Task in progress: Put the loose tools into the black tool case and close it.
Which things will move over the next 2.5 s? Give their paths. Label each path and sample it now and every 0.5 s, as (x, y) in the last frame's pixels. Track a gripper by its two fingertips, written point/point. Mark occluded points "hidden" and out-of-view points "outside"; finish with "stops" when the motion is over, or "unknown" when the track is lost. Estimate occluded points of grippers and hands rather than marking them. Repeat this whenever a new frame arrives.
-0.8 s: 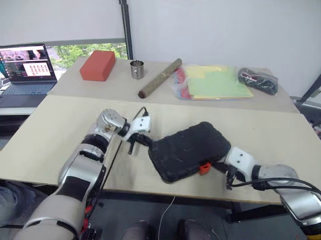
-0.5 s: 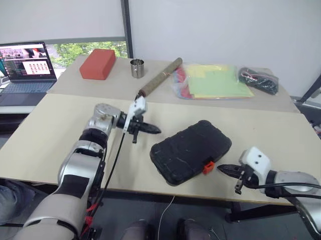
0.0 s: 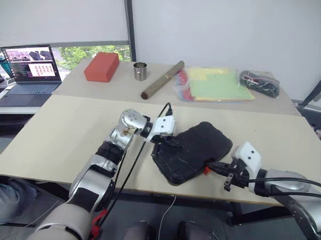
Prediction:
black tool case with orange latch: (192, 153) (192, 153) (191, 152) (189, 151) (187, 150) (186, 149)
left gripper: (182, 146)/(183, 145) (188, 150)/(189, 149) (191, 152)/(192, 150) stops
right gripper: (206, 165)/(207, 163) (209, 176)/(210, 174) (209, 175)/(209, 173) (207, 169)/(208, 168) (206, 164)/(206, 163) (205, 161)/(205, 160)

